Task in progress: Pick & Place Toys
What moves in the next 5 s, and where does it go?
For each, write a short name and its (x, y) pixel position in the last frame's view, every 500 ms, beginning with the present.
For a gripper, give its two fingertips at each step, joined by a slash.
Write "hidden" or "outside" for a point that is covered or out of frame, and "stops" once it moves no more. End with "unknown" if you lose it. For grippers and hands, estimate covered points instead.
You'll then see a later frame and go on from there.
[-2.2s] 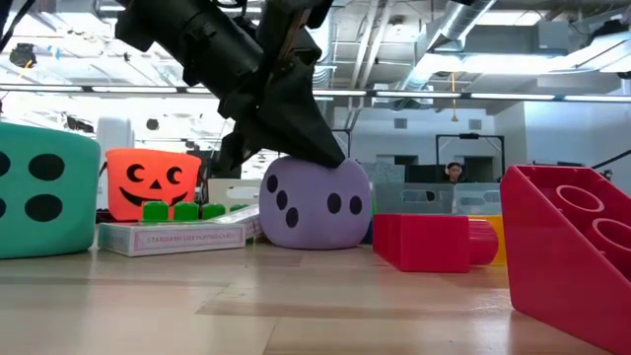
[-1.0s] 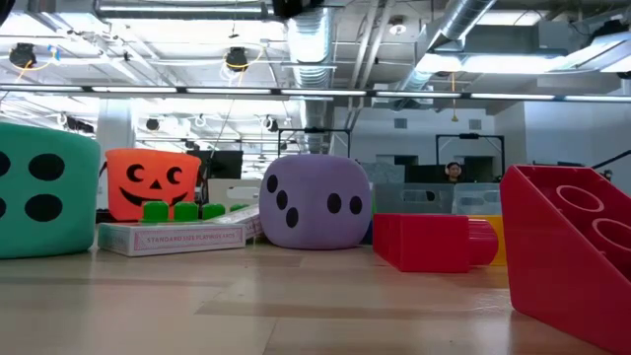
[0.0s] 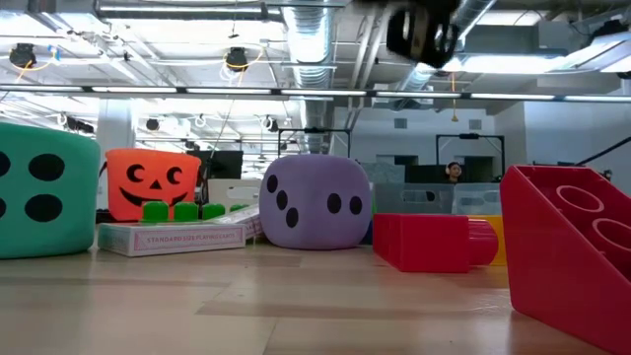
small red toy block: (434, 243) (431, 240) (429, 237) (424, 233) (417, 228) stops
robot's left gripper: outside outside outside outside outside outside outside outside (300, 48)/(300, 48) (281, 137)/(281, 137) (264, 159)/(264, 159)
robot's right gripper: (364, 7)/(364, 8) (441, 161)/(441, 161) (439, 266)/(439, 266) (435, 260)/(435, 260) (428, 246)/(428, 246) (411, 152)/(411, 152) outside (448, 49)/(447, 53) outside outside/(437, 40) (451, 12)/(433, 51)

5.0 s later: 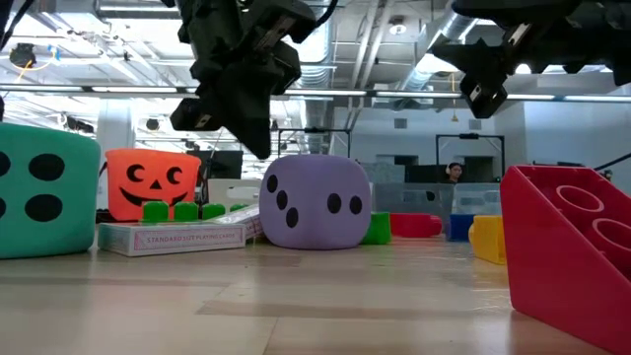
purple foam die: (315, 202) (319, 199) (321, 202) (337, 202) (351, 202) (358, 203) stops
green toy block: (364, 229) (367, 229) (367, 229) (381, 228) (393, 228) stops
robot's left gripper: (264, 159)/(264, 159) (273, 165)/(273, 165) (259, 169)/(259, 169) (277, 192)/(277, 192) (306, 182)/(306, 182) (283, 189)/(283, 189) (259, 183)/(259, 183) (219, 174)/(219, 174) (165, 165)/(165, 165) (256, 150)/(256, 150) (278, 134)/(278, 134)
robot's right gripper: (451, 12)/(433, 51) (450, 16)/(432, 54) (442, 23)/(427, 59) (441, 24)/(426, 60) (440, 26)/(425, 62) (446, 66)/(430, 99) (427, 100)/(413, 134) (425, 126)/(428, 172) (447, 127)/(438, 181) (471, 138)/(437, 176) (427, 130)/(412, 158)

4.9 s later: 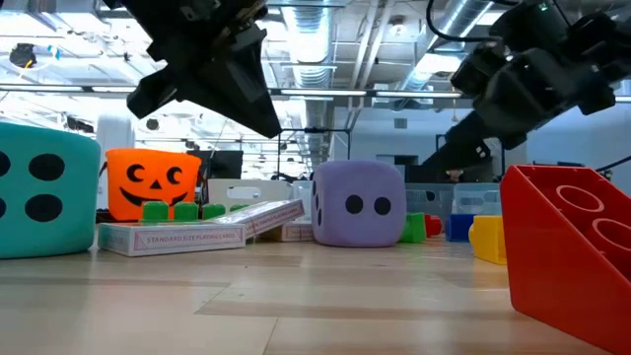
robot's left gripper: (276, 134)/(276, 134) (289, 124)/(289, 124) (301, 127)/(301, 127) (302, 132)/(302, 132) (307, 129)/(307, 129) (312, 126)/(312, 126) (315, 124)/(315, 124) (315, 126)/(315, 126) (318, 132)/(318, 132) stops
robot's right gripper: (441, 139)/(420, 168) (406, 108)/(398, 136) (398, 143)/(384, 160) (408, 164)/(382, 178) (391, 155)/(367, 168) (394, 169)/(369, 178) (392, 172)/(369, 180) (390, 160)/(364, 172) (385, 173)/(359, 180) (390, 182)/(363, 188) (389, 181)/(365, 190)

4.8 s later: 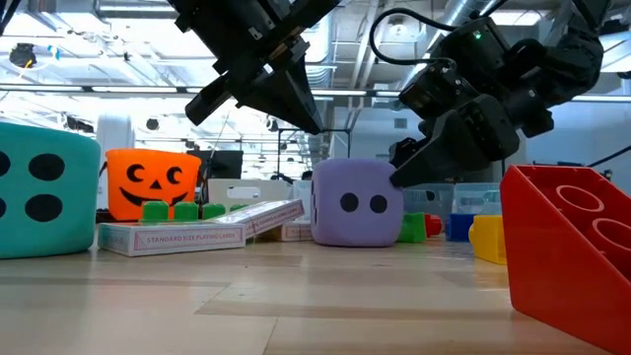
purple foam die: (357, 202) (345, 190) (333, 177) (299, 129) (276, 89) (317, 122) (323, 165) (329, 187) (332, 198) stops
robot's left gripper: (320, 130)/(320, 130) (320, 130)/(320, 130) (319, 130)/(319, 130) (304, 27)/(304, 27) outside (240, 6)/(240, 6) (247, 25)/(247, 25) (247, 25)/(247, 25) (244, 26)/(244, 26) (184, 39)/(184, 39) outside
robot's right gripper: (389, 181)/(365, 191) (379, 170)/(357, 181) (356, 152)/(342, 165) (338, 128)/(332, 150) (285, 54)/(294, 80) (323, 107)/(340, 119) (324, 144)/(341, 153) (324, 163)/(344, 172) (317, 128)/(333, 139) outside/(306, 33) outside

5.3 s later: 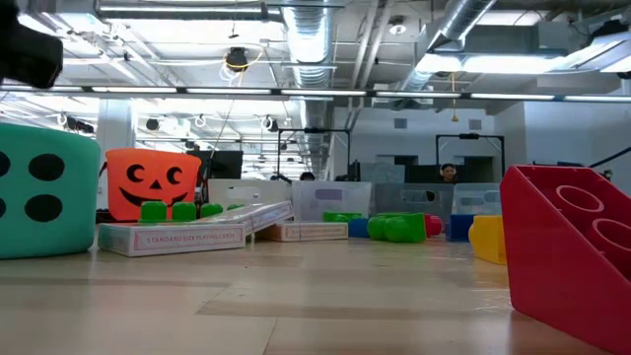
teal foam die: (30, 190) (113, 174) (125, 173) (125, 179) (128, 184) (128, 184) (128, 184) (128, 184) (128, 184) (147, 186) (221, 192)
playing card box: (172, 238) (195, 239) hidden hidden hidden hidden hidden hidden hidden hidden hidden
robot's left gripper: outside (126, 155)/(126, 155) (225, 133)/(225, 133) (195, 148)/(195, 148) (182, 227)/(182, 227) (118, 229)/(118, 229) (165, 77)/(165, 77) outside outside (2, 4)/(2, 4) (218, 151)/(218, 151)

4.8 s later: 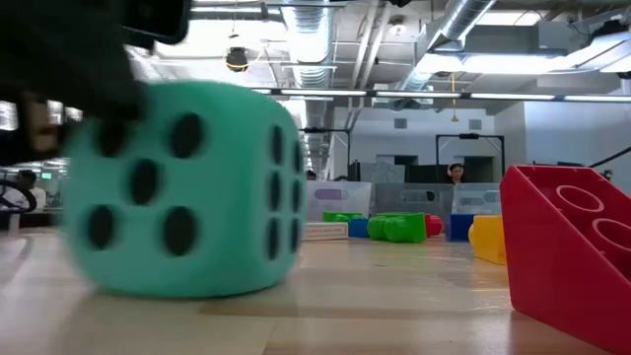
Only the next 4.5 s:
teal foam die: (183, 189) (296, 198) (300, 199) (300, 199) (300, 199) (298, 199) (295, 198) (292, 197) (278, 190) (314, 185)
robot's left gripper: (148, 134)/(148, 134) (275, 173)/(275, 173) (325, 94)/(325, 94) (374, 24)/(374, 24) (305, 96)/(305, 96) (304, 128)/(304, 128) (319, 156)/(319, 156) (312, 170)/(312, 170) (253, 196)/(253, 196) (241, 106)/(241, 106)
robot's right gripper: outside outside/(334, 2) outside/(350, 23) outside/(350, 24) outside/(353, 27) outside/(354, 29) outside/(354, 31) outside/(355, 32) outside/(364, 41) outside/(369, 43)

